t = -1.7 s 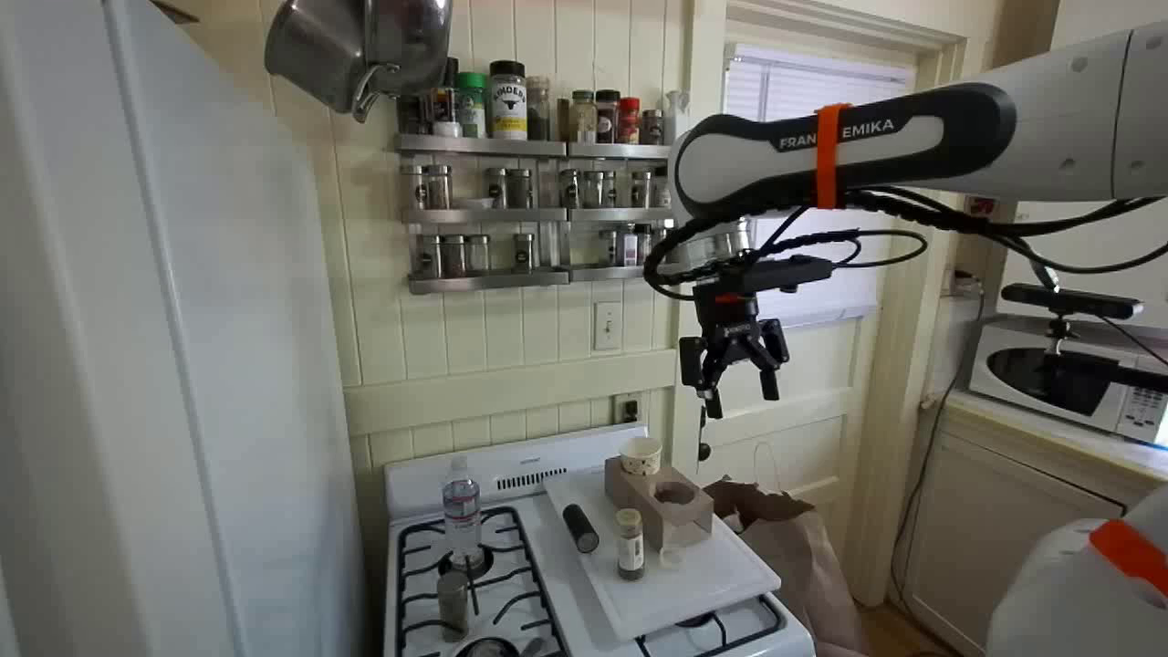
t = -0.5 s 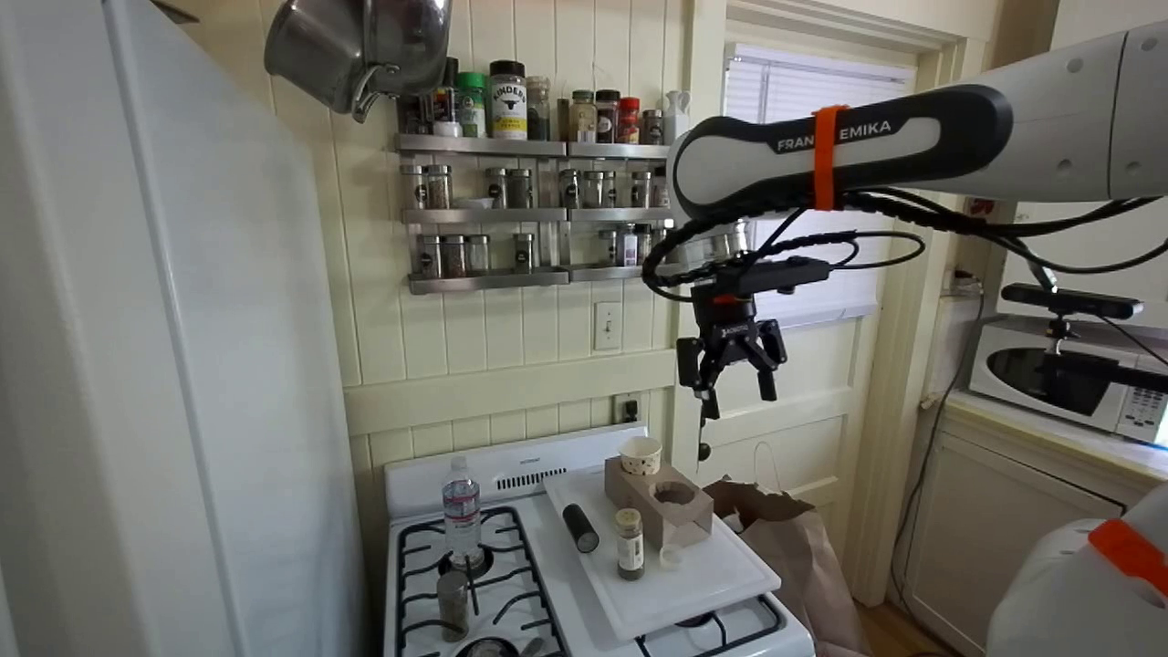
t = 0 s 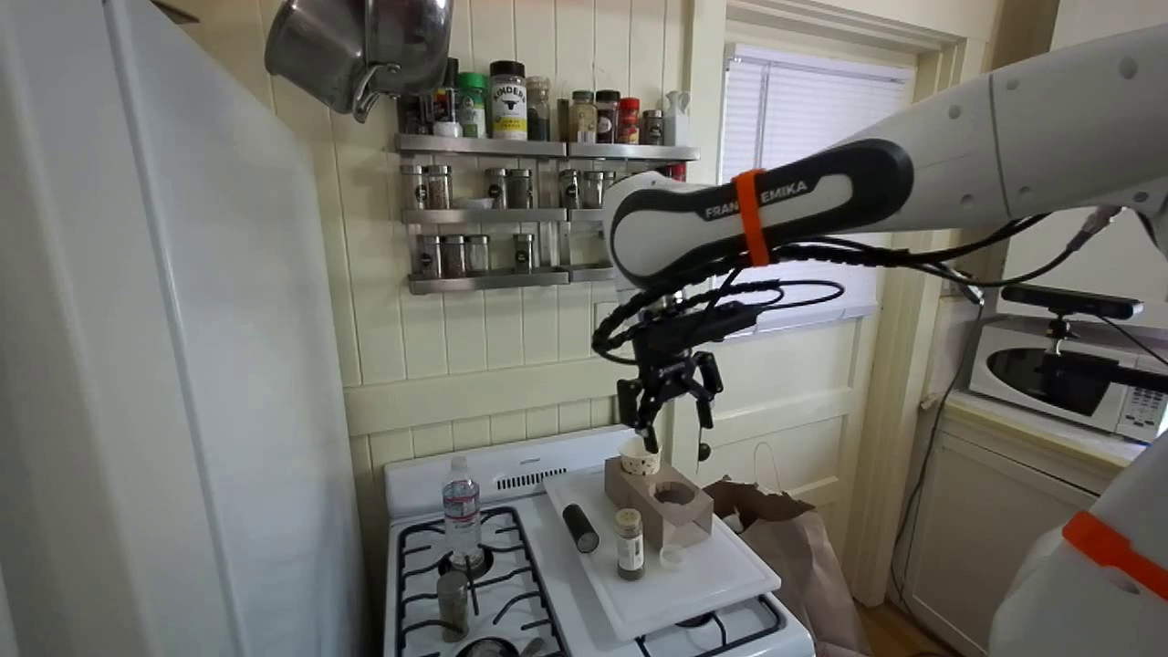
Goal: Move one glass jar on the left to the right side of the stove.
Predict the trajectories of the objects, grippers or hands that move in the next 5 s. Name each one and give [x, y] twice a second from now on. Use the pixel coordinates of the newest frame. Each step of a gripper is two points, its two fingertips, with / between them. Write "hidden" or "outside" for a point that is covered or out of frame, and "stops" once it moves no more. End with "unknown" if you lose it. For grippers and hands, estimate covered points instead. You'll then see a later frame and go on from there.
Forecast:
gripper: [706, 427]/[657, 451] [651, 468]/[605, 505] [633, 466]/[595, 504] [583, 486]/[558, 527] [556, 488]/[535, 528] [485, 529]/[469, 571] [480, 538]/[465, 580] [474, 553]/[459, 595] [459, 570]/[446, 610] [455, 579]/[446, 604] [447, 583]/[439, 609]

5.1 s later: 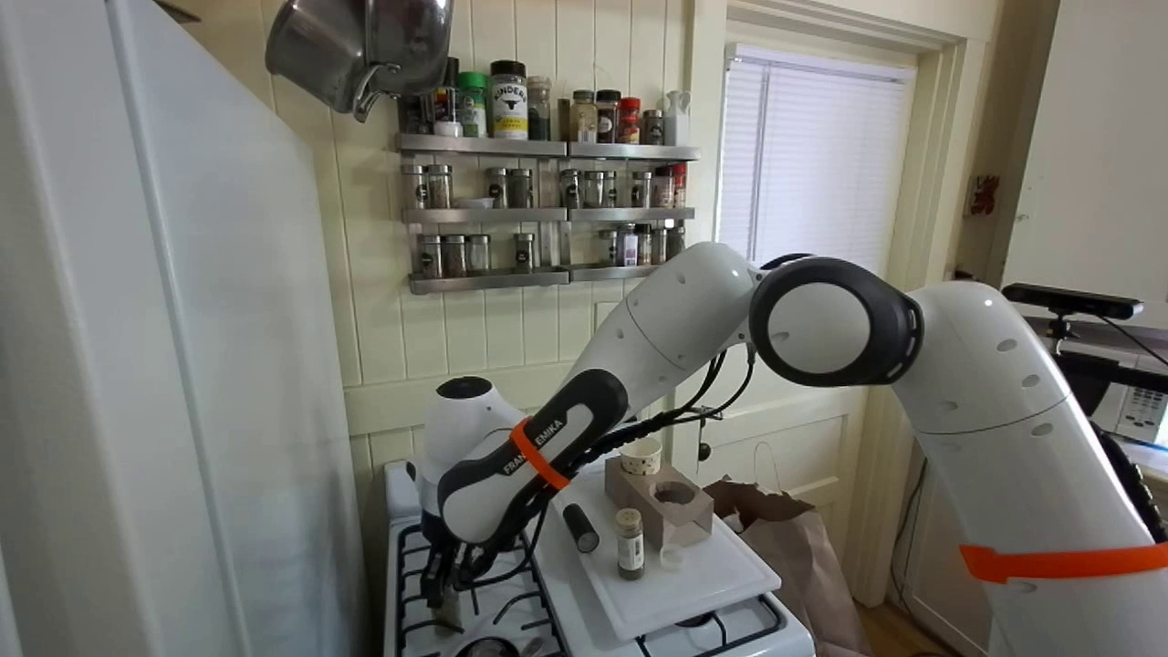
glass spice jar with silver lid: [445, 600] [435, 577] [465, 507] [519, 482] [567, 452] [589, 454] [605, 459] [611, 474] [615, 491] [619, 502] [620, 506]
gripper: [444, 579]/[436, 604] [434, 555]/[424, 581] [467, 483]/[451, 504] [521, 465]/[504, 482] [588, 426]/[566, 438] [595, 438]/[573, 448] [619, 440]/[597, 447] [621, 458]/[599, 465] [626, 479]/[604, 486] [631, 486]/[608, 493] [628, 492]/[606, 499]

